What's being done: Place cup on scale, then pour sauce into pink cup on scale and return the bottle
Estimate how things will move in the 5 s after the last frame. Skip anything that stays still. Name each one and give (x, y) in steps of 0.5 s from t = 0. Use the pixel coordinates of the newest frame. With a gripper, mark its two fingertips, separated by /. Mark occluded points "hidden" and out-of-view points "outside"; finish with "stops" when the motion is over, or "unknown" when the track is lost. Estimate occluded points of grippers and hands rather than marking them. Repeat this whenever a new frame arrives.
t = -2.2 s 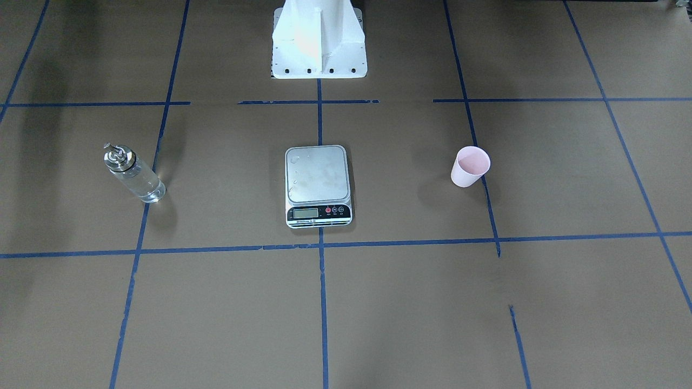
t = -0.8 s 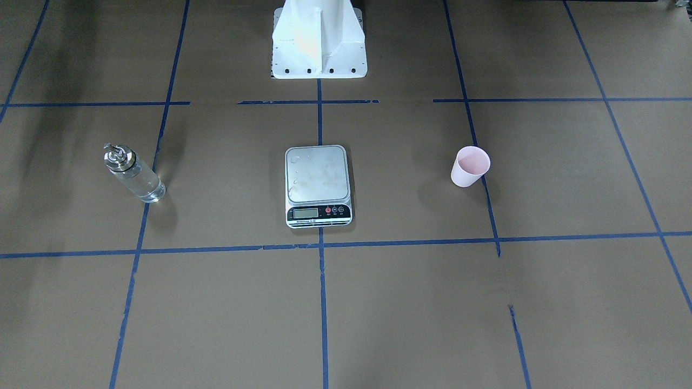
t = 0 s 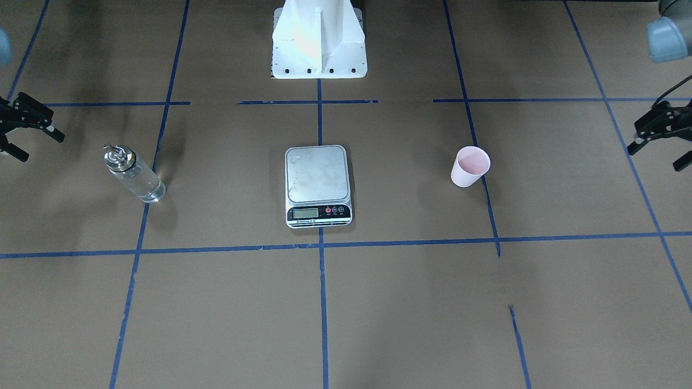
pink cup: (470, 166) (470, 166) (470, 166) (470, 166) (467, 166) (431, 165) (395, 163) (361, 162) (326, 160) (314, 160) (314, 159)
robot's left gripper: (668, 169)/(626, 154) (560, 170)/(523, 162) (525, 168)/(490, 162) (513, 167)/(480, 161) (503, 173)/(474, 167) (482, 171)/(478, 170) (403, 161)/(402, 161) (346, 157)/(345, 157) (335, 157)/(334, 157) (335, 161)/(326, 161) (338, 138)/(316, 135)
robot's right gripper: (63, 140)/(30, 158) (65, 138)/(32, 156) (65, 137)/(32, 156) (65, 137)/(32, 155) (65, 137)/(32, 155) (65, 137)/(32, 155) (65, 137)/(32, 155) (64, 137)/(32, 155) (65, 136)/(32, 155) (65, 136)/(32, 155) (83, 134)/(51, 151)

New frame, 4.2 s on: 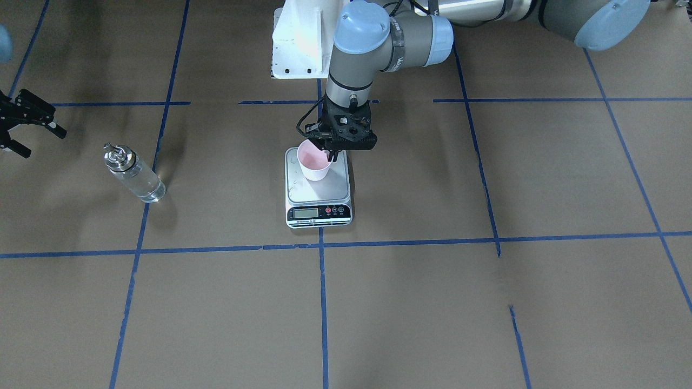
robot's left gripper: (332, 158)/(331, 158) (335, 157)/(320, 156) (348, 128)/(324, 124) (381, 138)/(356, 133) (443, 167)/(417, 163) (467, 186)/(440, 181) (471, 189)/(444, 184) (483, 191)/(455, 185) stops
robot's right gripper: (65, 136)/(32, 155) (66, 136)/(33, 154) (113, 131)/(82, 145) (172, 132)/(139, 145) (173, 142)/(135, 148) (160, 153)/(123, 156) (164, 162)/(127, 164) (166, 168)/(129, 169) (164, 173)/(126, 174) (165, 183)/(126, 183) (163, 188)/(123, 187)

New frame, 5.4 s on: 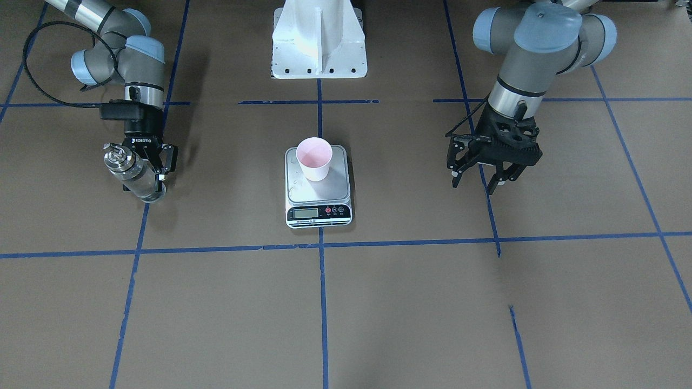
clear glass bottle with metal spout: (136, 175) (142, 170) (154, 166) (181, 165) (198, 161) (214, 155) (224, 152) (225, 152) (226, 152) (227, 151) (231, 148)
robot's right gripper: (158, 192)/(130, 192) (161, 190)/(131, 191) (172, 187)/(140, 187) (200, 186)/(168, 186) (226, 177)/(195, 176) (240, 172)/(209, 171) (246, 170)/(215, 170) (241, 172)/(210, 170) (229, 172)/(200, 167) (225, 166)/(201, 159) (228, 162)/(208, 155)

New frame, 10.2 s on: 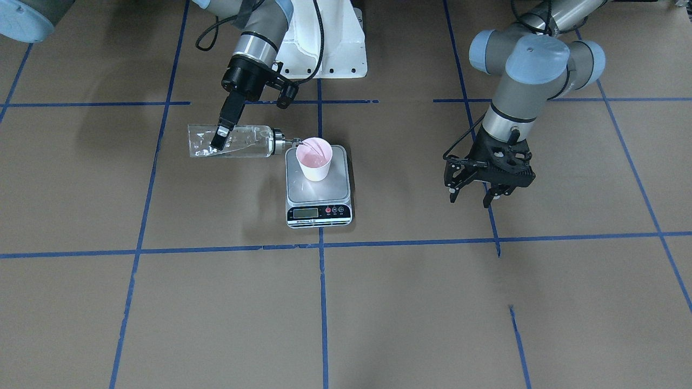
clear glass bottle with metal spout: (238, 140) (236, 138) (237, 137) (240, 136) (238, 135) (226, 135) (215, 135) (191, 138) (169, 145) (159, 156) (150, 163)
robot's right gripper: (216, 153)/(217, 149) (214, 151)/(214, 146) (215, 151)/(210, 144) (223, 151)/(210, 144) (240, 151)/(219, 145) (251, 153)/(223, 152) (236, 156)/(205, 155) (217, 157)/(186, 156) (187, 168)/(156, 166) (180, 178)/(150, 177) (172, 184)/(143, 182)

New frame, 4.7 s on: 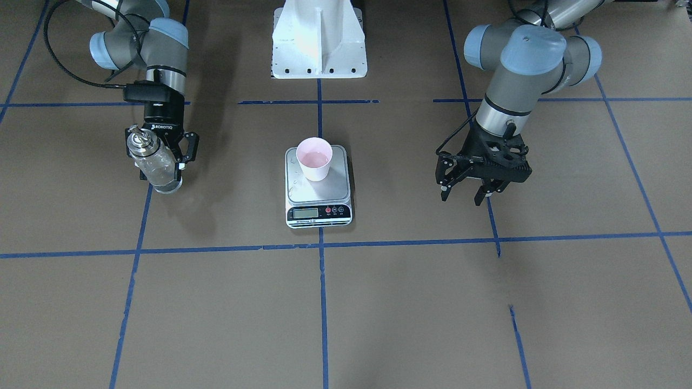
clear glass bottle with metal spout: (155, 161) (145, 166) (141, 169) (140, 170) (139, 170) (143, 168) stops
robot's left gripper: (475, 203)/(444, 198) (474, 202)/(444, 198) (474, 202)/(443, 198) (474, 202)/(443, 198) (474, 202)/(444, 197) (474, 202)/(443, 197) (474, 202)/(443, 197) (474, 202)/(443, 197) (474, 201)/(443, 197) (472, 199)/(441, 195) (436, 171)/(408, 167)
robot's right gripper: (176, 182)/(146, 180) (167, 185)/(138, 184) (164, 188)/(136, 188) (161, 188)/(134, 188) (161, 188)/(133, 188) (165, 187)/(137, 187) (170, 184)/(139, 184) (175, 178)/(137, 180) (176, 167)/(138, 169) (171, 146)/(133, 150) (137, 133)/(100, 141)

